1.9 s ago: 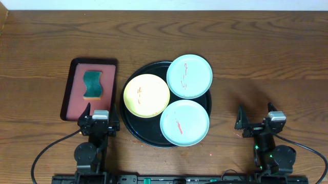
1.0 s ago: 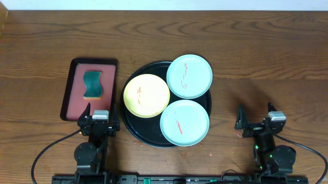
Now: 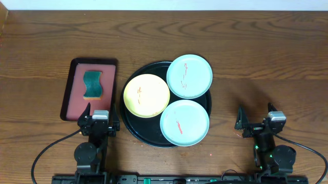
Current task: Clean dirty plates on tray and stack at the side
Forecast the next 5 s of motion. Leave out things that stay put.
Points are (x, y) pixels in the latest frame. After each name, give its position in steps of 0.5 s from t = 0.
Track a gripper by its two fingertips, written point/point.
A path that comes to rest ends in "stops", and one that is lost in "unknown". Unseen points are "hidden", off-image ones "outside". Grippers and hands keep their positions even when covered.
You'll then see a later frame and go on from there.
robot's left gripper: (93, 104)/(115, 106) (93, 104)/(115, 106) (93, 104)/(115, 106) (84, 93)/(109, 95) (85, 85)/(110, 88) (97, 81)/(120, 85) (89, 77)/(113, 78) (74, 83)/(97, 78) (75, 83)/(97, 78) (75, 83)/(97, 78) (81, 84)/(102, 80)
robot's right gripper: (241, 105)/(268, 104) (241, 105)/(268, 104) (242, 104)/(269, 102) (249, 97)/(280, 93) (244, 78)/(272, 78) (232, 64)/(255, 66) (203, 63)/(221, 65) (173, 73)/(183, 74) (164, 91)/(170, 91) (167, 95)/(169, 95) (167, 94)/(167, 94)

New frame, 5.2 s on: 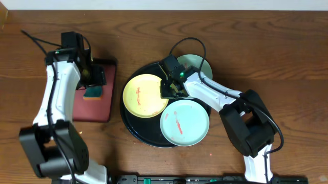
green and yellow sponge: (93, 85) (93, 85) (93, 85) (91, 80) (109, 83) (128, 90) (136, 93) (141, 93) (143, 88) (148, 90) (153, 95)
robot's left gripper: (84, 82)/(103, 79) (85, 82)/(96, 81) (94, 84)/(96, 84) (92, 80)/(94, 80) (109, 79)/(110, 79) (135, 92)/(136, 91) (141, 95)/(142, 95) (140, 94)/(141, 94) (143, 94)/(145, 94) (136, 92)/(137, 92) (155, 98)/(156, 98)

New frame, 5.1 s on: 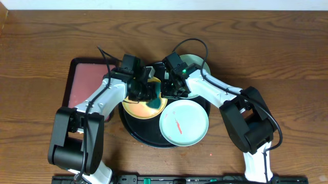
green and yellow sponge: (154, 95) (142, 94) (140, 95) (127, 85) (99, 81) (86, 83) stops
yellow plate: (145, 97) (145, 100) (145, 99) (144, 98) (148, 92) (152, 77) (155, 66) (161, 63) (170, 62) (244, 59) (242, 80)
robot's left gripper: (157, 95)/(158, 95) (135, 92)/(136, 92) (152, 99)/(153, 99) (128, 83)/(130, 83) (91, 80)/(92, 80) (85, 80)/(87, 80) (85, 79)/(86, 78) stops
robot's right gripper: (166, 96)/(166, 96) (166, 96)/(166, 96) (165, 96)/(165, 96) (165, 96)/(165, 96) (164, 90)/(164, 90) (175, 71)/(175, 71) (172, 60)/(172, 60) (172, 63)/(172, 63) (189, 59)/(189, 59) (274, 65)/(274, 65) (264, 91)/(264, 91)

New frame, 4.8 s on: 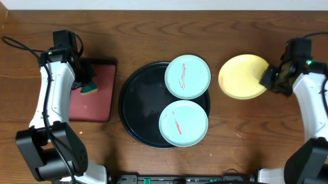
green and yellow sponge: (86, 81) (86, 79) (86, 79) (86, 79) (86, 79) (86, 79) (86, 79) (86, 79) (87, 79) (108, 82) (126, 88)
yellow plate: (244, 77) (238, 88) (236, 92) stops
mint green plate: (183, 123) (183, 123) (183, 123) (183, 123) (183, 123) (180, 119) (162, 101) (154, 110) stops
robot's left gripper: (85, 78)/(86, 78) (85, 77)/(86, 76) (85, 76)/(86, 76) (85, 76)/(86, 76) (85, 76)/(86, 76) (85, 76)/(86, 76) (85, 76)/(86, 76) (85, 76)/(86, 76) (86, 77)/(87, 76) (112, 77)/(113, 76) (128, 88)/(130, 87)
robot's right gripper: (268, 84)/(268, 84) (260, 98)/(260, 98) (259, 86)/(265, 89) (218, 96)/(227, 97) (204, 115)/(211, 115) (205, 119)/(205, 119) (186, 100)/(186, 100) (176, 108)/(176, 108) (173, 107)/(178, 107) (174, 108)/(175, 108) (175, 105)/(179, 105)

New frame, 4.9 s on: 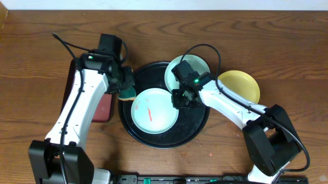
green and yellow sponge: (126, 86) (131, 95) (145, 108) (156, 107) (152, 112) (151, 108) (151, 108) (151, 109) (133, 102) (113, 94) (92, 86)
mint green plate: (155, 111) (155, 111) (155, 111) (155, 111) (154, 111) (153, 110) (153, 109) (153, 109) (155, 108) (156, 106) (158, 104)
robot's left gripper: (127, 85)/(128, 85) (132, 94)/(133, 93) (148, 110)/(149, 109) (161, 107)/(162, 107) (151, 115)/(152, 115) (152, 108)/(153, 108) (148, 111)/(149, 111) (154, 109)/(155, 110) (139, 110)/(140, 110) (125, 84)/(126, 84) (90, 83)/(91, 83)

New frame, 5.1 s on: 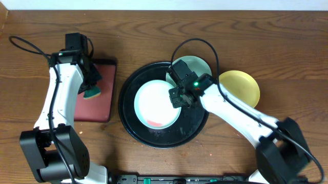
mint green plate: (158, 104) (167, 90) (160, 74) (165, 65) (154, 91) (215, 75) (225, 83) (235, 90) stops
robot's right gripper: (179, 97)/(179, 97) (185, 83)/(185, 83) (179, 71)/(179, 71) (183, 68)/(183, 68) (173, 81)/(173, 81) (241, 77)/(241, 77) (269, 92)/(269, 92) (255, 92)/(260, 94) (232, 70)/(243, 72) (205, 72)/(216, 71) (206, 76)/(206, 76)

